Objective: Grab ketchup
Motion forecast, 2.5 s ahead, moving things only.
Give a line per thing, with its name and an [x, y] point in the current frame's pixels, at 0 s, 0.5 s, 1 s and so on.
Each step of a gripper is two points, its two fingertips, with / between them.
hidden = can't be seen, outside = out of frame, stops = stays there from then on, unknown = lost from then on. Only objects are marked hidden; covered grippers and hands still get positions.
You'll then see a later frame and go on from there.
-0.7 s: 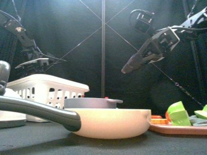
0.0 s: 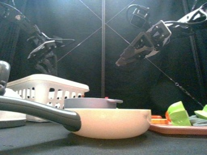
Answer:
left gripper: [53, 80]/[56, 79] [58, 67]/[60, 66] [59, 59]/[60, 57] [56, 56]/[57, 54] [55, 58]/[56, 56] [54, 59]/[55, 57]
right gripper: [116, 64]/[119, 66] [108, 66]/[111, 75] [105, 77]/[110, 89] [109, 99]/[117, 107] [111, 113]/[117, 115] [112, 126]/[118, 123]

